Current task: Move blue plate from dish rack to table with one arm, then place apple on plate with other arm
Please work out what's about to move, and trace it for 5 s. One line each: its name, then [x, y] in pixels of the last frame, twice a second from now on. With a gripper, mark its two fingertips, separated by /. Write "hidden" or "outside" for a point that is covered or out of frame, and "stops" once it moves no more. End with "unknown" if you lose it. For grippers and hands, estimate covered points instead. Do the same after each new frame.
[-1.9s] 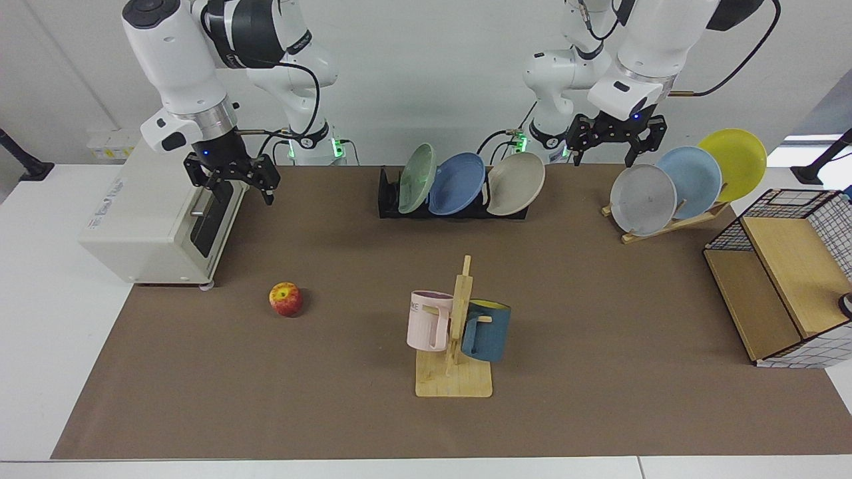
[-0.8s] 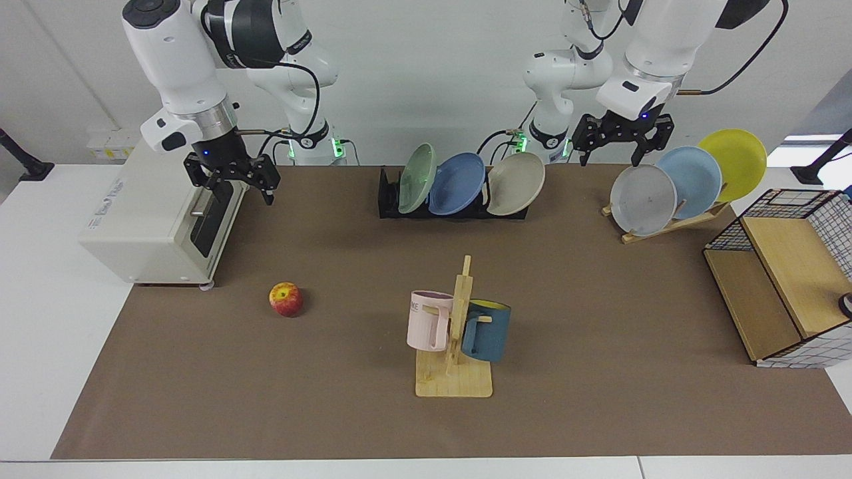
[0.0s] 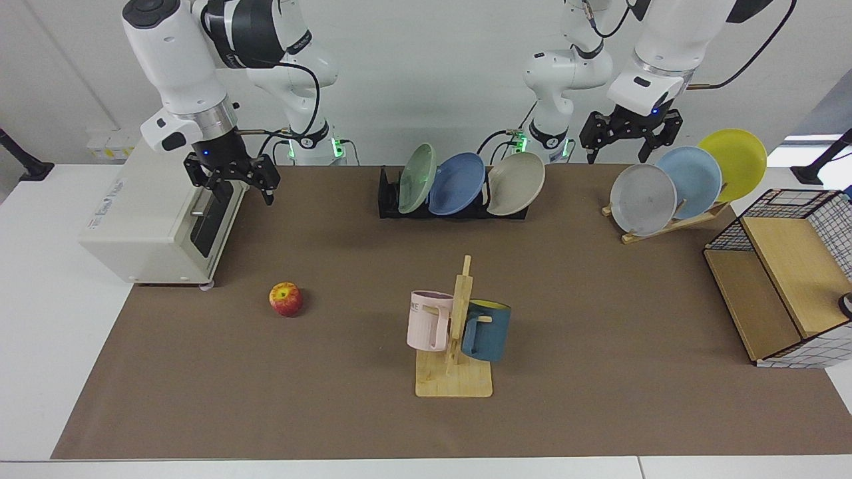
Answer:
blue plate: [457, 184] [457, 184] [457, 184] [457, 184] [457, 184] [456, 185] [461, 185] [485, 189] [499, 217] [501, 244] [489, 262]
robot's left gripper: [592, 161]/[639, 159] [584, 158]/[630, 156] [552, 156]/[594, 160] [488, 166]/[523, 175] [462, 175]/[493, 186] [458, 176]/[473, 182] [470, 179]/[475, 181] [498, 179]/[503, 181] [509, 212]/[513, 214] [519, 241]/[521, 243] [506, 263]/[508, 265]

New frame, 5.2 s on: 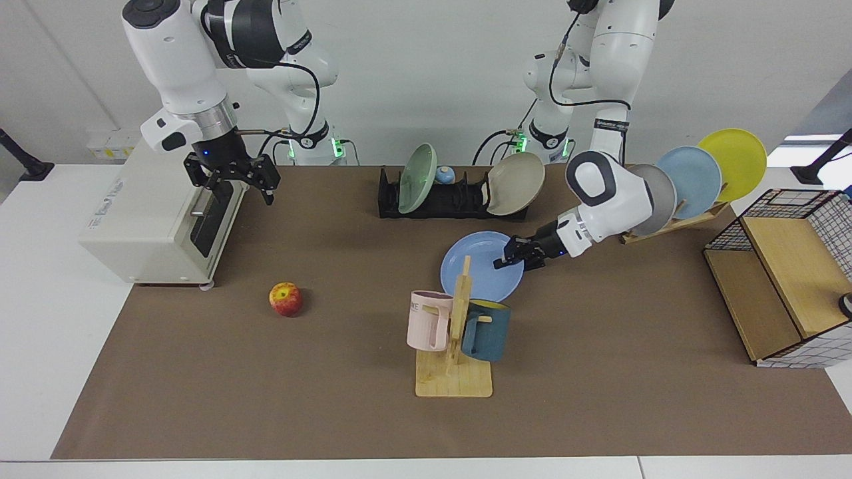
blue plate: [482, 266] [467, 265] [460, 268] stops
robot's left gripper: [496, 266]/[498, 268] [482, 265]/[485, 267] [476, 260]/[489, 268] [492, 245]/[514, 254] [537, 207]/[576, 217] [574, 177]/[621, 184] [584, 171]/[633, 176] [585, 170]/[632, 171] [591, 163]/[638, 163] stops
robot's right gripper: [225, 200]/[269, 202] [225, 200]/[269, 202] [225, 200]/[269, 202] [225, 200]/[269, 202] [225, 200]/[269, 202] [225, 200]/[269, 202] [229, 232]/[273, 230] [254, 304]/[293, 301] [269, 306]/[306, 302] stops

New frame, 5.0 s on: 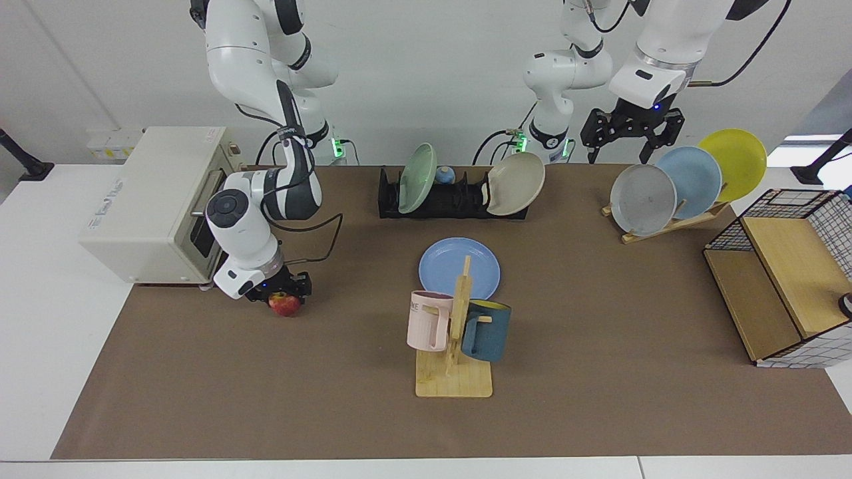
red apple: [284, 301] [303, 301] [395, 279] [466, 261] [460, 261] stops
robot's right gripper: [273, 304]/[301, 301] [291, 304]/[322, 302] [388, 281]/[419, 280] [454, 268]/[482, 265] [446, 268]/[473, 267] [443, 267]/[471, 266] [411, 281]/[449, 283] [295, 257]/[337, 259] [237, 203]/[282, 203] [221, 198]/[265, 198] [212, 198]/[258, 199]

